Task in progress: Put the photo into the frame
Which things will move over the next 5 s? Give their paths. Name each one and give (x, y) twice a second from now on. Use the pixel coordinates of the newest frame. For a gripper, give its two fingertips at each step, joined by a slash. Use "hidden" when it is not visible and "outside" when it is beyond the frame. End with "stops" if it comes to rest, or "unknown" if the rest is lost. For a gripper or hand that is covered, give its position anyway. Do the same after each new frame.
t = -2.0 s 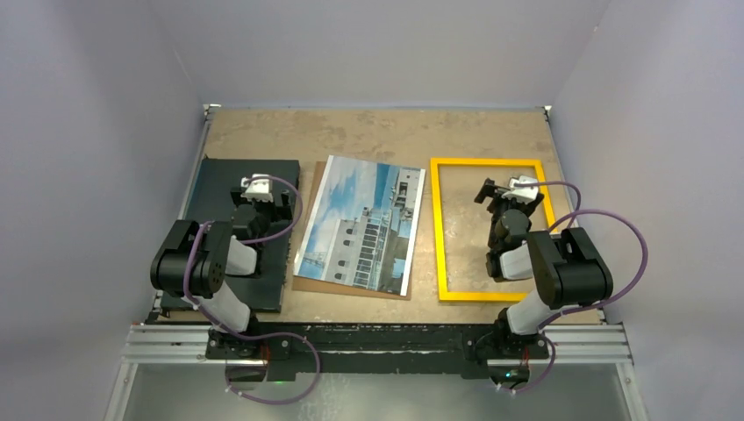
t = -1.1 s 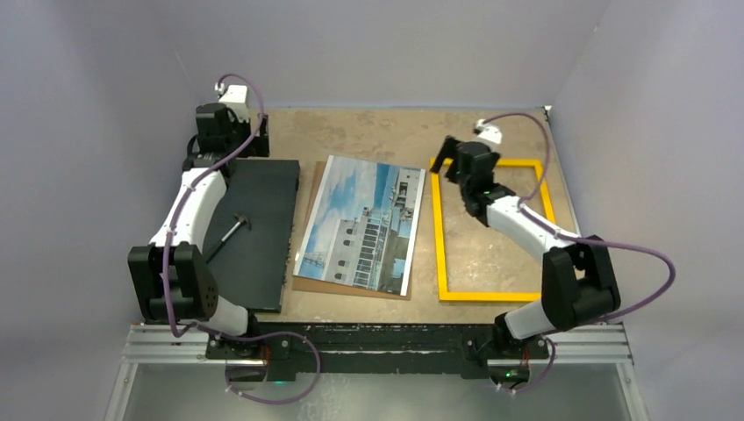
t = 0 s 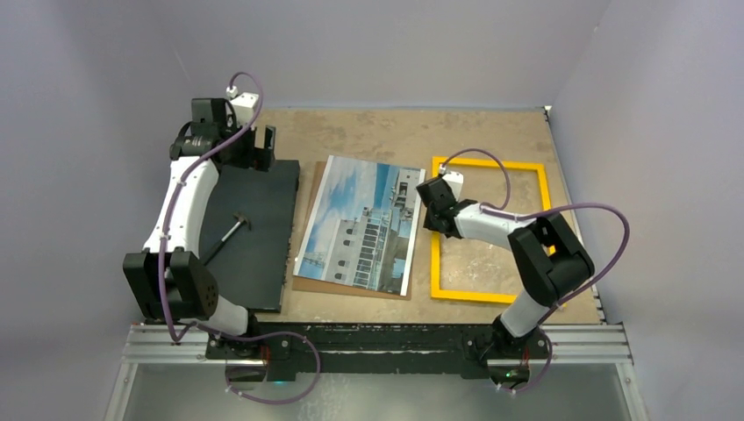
yellow wooden picture frame: (493, 229) (476, 203) (449, 153) (421, 147) (401, 143) (392, 142) (387, 147) (380, 153) (372, 157) (372, 164) (379, 173)
robot's left gripper: (240, 155)/(274, 162) (249, 156)/(282, 163) (279, 148)/(309, 154) (343, 171)/(368, 175) (373, 173)/(398, 178) (376, 179)/(398, 181) (371, 174)/(379, 174) (359, 183)/(375, 181) (362, 186)/(373, 184) (341, 186)/(347, 185) (336, 192)/(341, 191)
robot's right gripper: (432, 221)/(439, 222) (423, 179)/(430, 181) (411, 127)/(417, 129) (408, 109)/(411, 112) (403, 99)/(403, 103) (399, 101)/(398, 105) (397, 110)/(396, 115) (388, 117)/(387, 121) (381, 110)/(379, 114) (398, 117)/(399, 123) (420, 131)/(426, 136)

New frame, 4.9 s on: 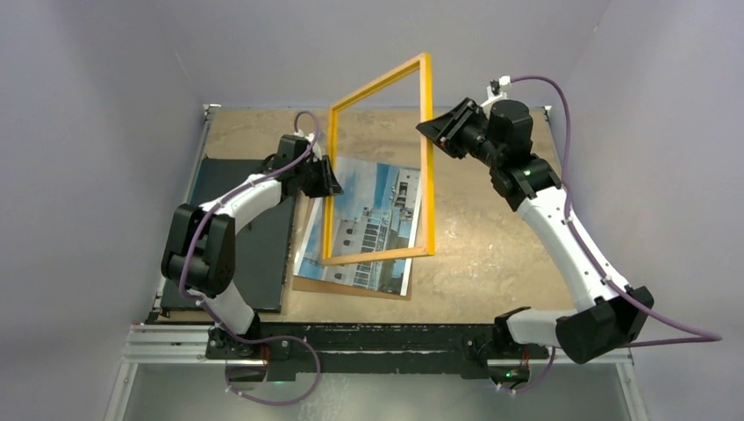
yellow wooden picture frame: (377, 171) (399, 184) (423, 197) (440, 197) (441, 205) (439, 211) (437, 217) (435, 221) (437, 222) (440, 222) (453, 222)
robot's left gripper: (337, 192)/(342, 191) (335, 194)/(341, 193) (346, 187)/(364, 188) (329, 197)/(345, 204) (334, 199)/(348, 207) (344, 204)/(357, 213) (343, 208)/(354, 216) (320, 198)/(332, 202) (321, 209)/(333, 213) stops
robot's right gripper: (418, 127)/(423, 132) (426, 143)/(429, 146) (469, 165)/(473, 168) (493, 164)/(498, 168) (499, 191)/(504, 195) (495, 208)/(505, 216) (480, 200)/(500, 214) (378, 185)/(399, 191) (379, 192)/(393, 195) (382, 195)/(392, 196) (394, 203)/(399, 203)

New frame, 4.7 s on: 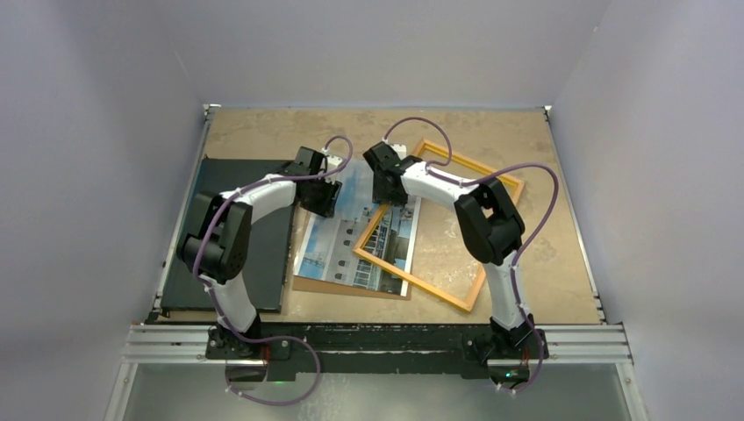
yellow wooden picture frame: (441, 222) (461, 222) (481, 222) (497, 222) (492, 220) stops
robot's left gripper: (322, 210)/(333, 215) (322, 210)/(332, 214) (322, 210)/(331, 214) (321, 210)/(332, 215) (320, 191)/(339, 199) (308, 152)/(332, 163) (304, 195)/(318, 201) (308, 212)/(317, 217) (310, 212)/(318, 215) (310, 205)/(321, 211) (298, 192)/(307, 198)
robot's right gripper: (383, 200)/(397, 200) (409, 208)/(413, 208) (440, 217)/(444, 217) (437, 218)/(441, 218) (426, 221)/(440, 220) (398, 180)/(430, 183) (383, 192)/(412, 198) (388, 206)/(416, 213) (392, 202)/(420, 210) stops

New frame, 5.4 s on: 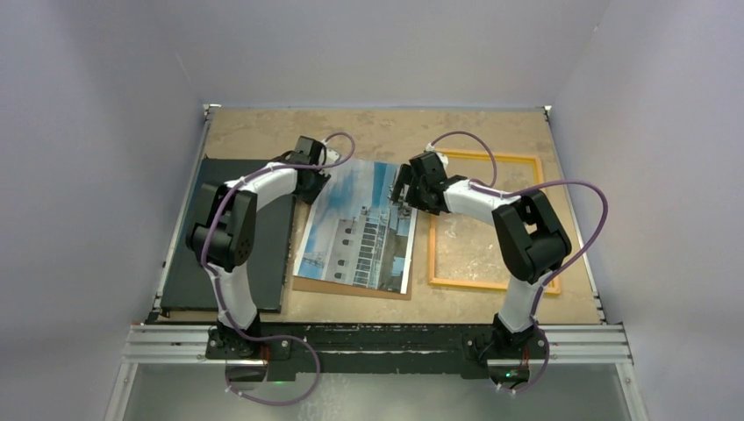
clear plastic sheet: hidden hidden hidden hidden hidden hidden hidden hidden (368, 212) (390, 201) (434, 169)
robot's left gripper: (300, 195)/(308, 200) (305, 197)/(311, 201) (307, 199)/(312, 202) (308, 199)/(312, 202) (311, 198)/(315, 201) (311, 197)/(317, 200) (307, 199)/(312, 203) (310, 200)/(316, 204) (312, 201)/(317, 205) (314, 202)/(319, 206) (319, 199)/(327, 204)
robot's right gripper: (395, 198)/(423, 207) (389, 195)/(415, 206) (390, 196)/(413, 208) (381, 184)/(401, 197) (370, 187)/(385, 198) (385, 190)/(393, 198) (391, 192)/(395, 197) (402, 192)/(403, 193) (413, 191)/(413, 191) (433, 169)/(433, 169) (472, 123)/(472, 123)

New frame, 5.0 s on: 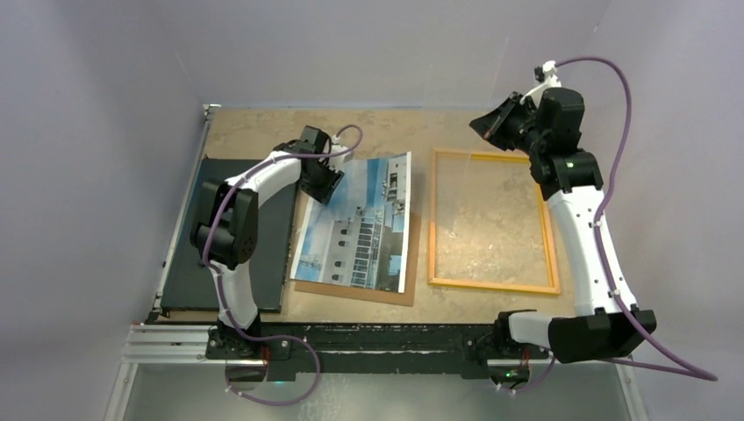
clear plastic sheet: (437, 166) (444, 140) (399, 129) (383, 129) (381, 134) (383, 140) (387, 146) (434, 139) (501, 146) (521, 156) (524, 160)
robot's left gripper: (319, 197)/(328, 203) (333, 146)/(355, 159) (325, 125)/(336, 125) (329, 130)/(332, 130) (327, 128)/(327, 128) (329, 126)/(329, 126) (328, 122)/(328, 122) (331, 137)/(348, 141) (396, 202)/(415, 217) (425, 209)/(444, 226) (428, 209)/(439, 221)
robot's right gripper: (474, 122)/(474, 122) (481, 97)/(481, 97) (449, 107)/(449, 107) (441, 112)/(441, 112) (441, 115)/(441, 115) (435, 127)/(437, 129) (434, 133)/(434, 133) (473, 111)/(473, 111) (535, 103)/(535, 103) (564, 116)/(564, 116) (562, 118)/(562, 118)

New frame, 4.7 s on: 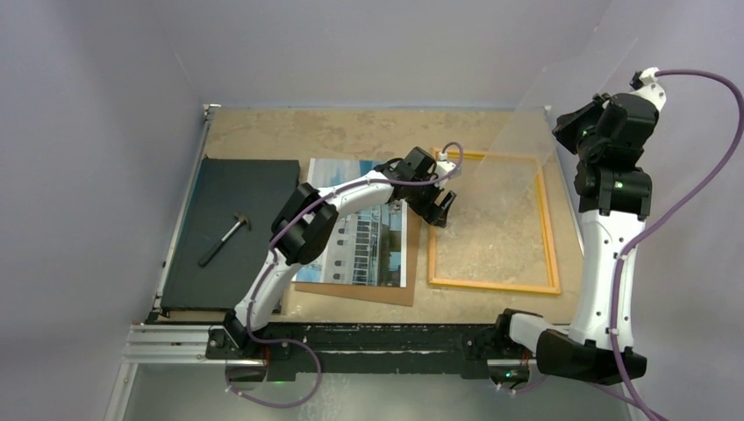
yellow wooden picture frame: (491, 219) (489, 219) (483, 216) (479, 216) stops
clear plastic sheet: (525, 158) (523, 160) (519, 163) (494, 159) (469, 154) (449, 170) (455, 198) (462, 207) (466, 210) stops
robot's left gripper: (429, 211)/(445, 225) (426, 208)/(436, 220) (421, 202)/(430, 213) (410, 192)/(427, 213) (367, 118)/(391, 134) (309, 122)/(336, 136) (317, 149)/(339, 165) (331, 165)/(351, 181) (339, 170)/(358, 187) (359, 191)/(374, 209) (381, 212)/(393, 229)
robot's right gripper: (564, 117)/(564, 117) (559, 119)/(559, 119) (554, 122)/(554, 122) (555, 120)/(555, 120) (540, 97)/(540, 97) (485, 145)/(485, 145) (491, 174)/(491, 174) (503, 179)/(503, 179) (506, 182)/(506, 182) stops

